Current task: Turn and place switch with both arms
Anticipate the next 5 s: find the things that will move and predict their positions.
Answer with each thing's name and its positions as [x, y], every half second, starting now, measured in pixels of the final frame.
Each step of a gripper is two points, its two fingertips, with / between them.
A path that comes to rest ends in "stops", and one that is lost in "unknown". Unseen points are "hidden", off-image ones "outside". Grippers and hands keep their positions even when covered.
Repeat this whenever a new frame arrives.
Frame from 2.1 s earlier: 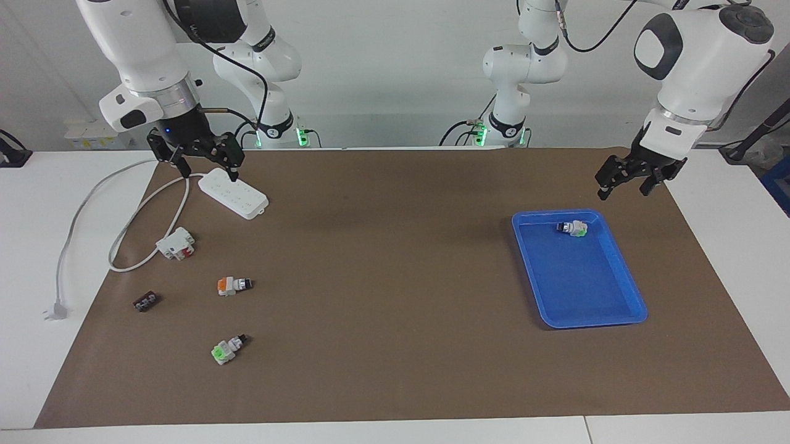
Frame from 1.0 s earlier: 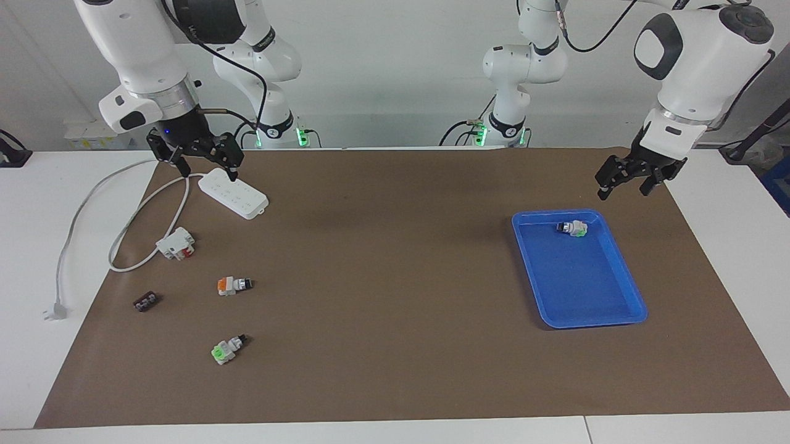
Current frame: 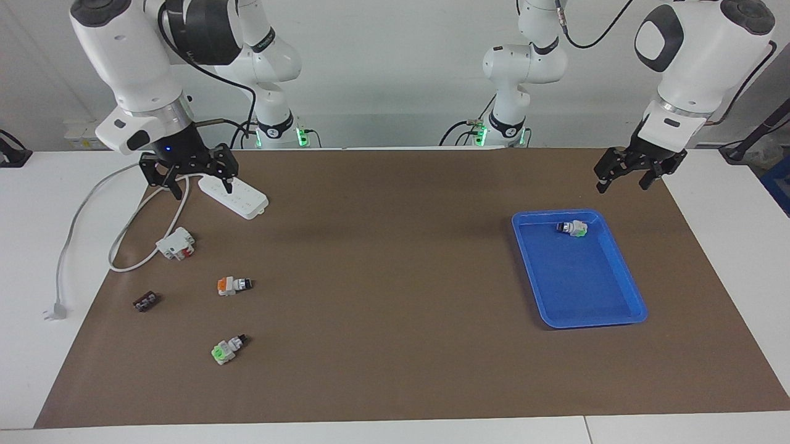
orange and grey rotary switch: [235, 285] [235, 285] [235, 285] [235, 285] [235, 285] [235, 285] [238, 280] [267, 261] [314, 233] [360, 206] [403, 181]
robot's left gripper: [601, 190]/[641, 188] [597, 186]/[639, 187] [601, 186]/[643, 186] [605, 186]/[646, 186] [602, 186]/[642, 186] [602, 185]/[642, 185] [600, 185]/[640, 185] [599, 186]/[639, 186] [569, 190]/[597, 193] [508, 195]/[524, 199] [458, 188]/[467, 193]
robot's right gripper: [182, 197]/[228, 191] [190, 229]/[230, 207] [198, 261]/[220, 228] [214, 284]/[214, 251] [230, 299]/[221, 269] [227, 298]/[219, 268] [227, 290]/[225, 271] [246, 273]/[246, 259] [296, 245]/[295, 231] [363, 213]/[360, 201] [395, 193]/[391, 180]

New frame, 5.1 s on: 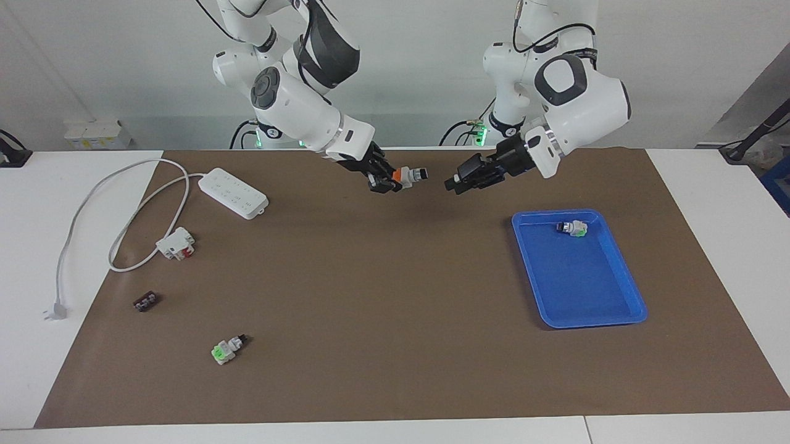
orange and grey rotary switch: [410, 176] [416, 165] [418, 164] [418, 164] [418, 163] [418, 163] [417, 163] [417, 163] [417, 164] [425, 164] [449, 182]
robot's left gripper: [448, 187]/[457, 191] [439, 176]/[444, 179] [440, 169]/[443, 170] [436, 165]/[440, 166] [433, 164]/[436, 164] [433, 163]/[434, 163] [431, 162]/[433, 164] [431, 163]/[433, 165] [431, 162]/[433, 165] [439, 163]/[441, 167] [454, 174]/[456, 177]
robot's right gripper: [398, 189]/[395, 176] [405, 179]/[402, 166] [407, 177]/[404, 164] [407, 177]/[404, 164] [407, 176]/[404, 163] [407, 175]/[404, 162] [406, 175]/[403, 162] [406, 175]/[403, 162] [406, 176]/[403, 162] [411, 175]/[408, 162] [407, 163]/[406, 162]

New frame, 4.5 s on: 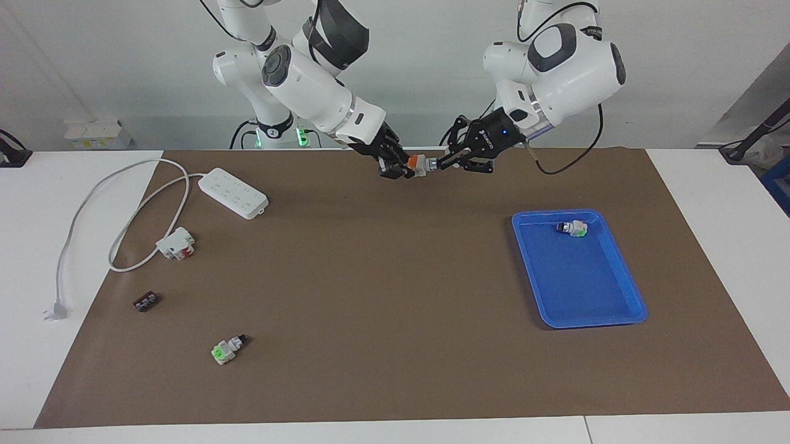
orange and grey rotary switch: [425, 164] [449, 182] [491, 202] [562, 223] [570, 236] [551, 259] stops
robot's left gripper: [439, 163]/[442, 167] [454, 174]/[456, 178] [500, 194]/[504, 197] [578, 211]/[582, 212] [581, 225]/[585, 225] [578, 230]/[610, 229] [600, 226]/[638, 223] [610, 207]/[650, 205] [607, 202]/[648, 200] stops
robot's right gripper: [411, 175]/[408, 162] [407, 163]/[406, 163] [397, 179]/[394, 161] [359, 198]/[358, 169] [320, 211]/[332, 180] [296, 213]/[326, 187] [274, 205]/[316, 192] [250, 192]/[294, 190] [222, 184]/[267, 186] [211, 182]/[255, 186] [192, 174]/[234, 180]

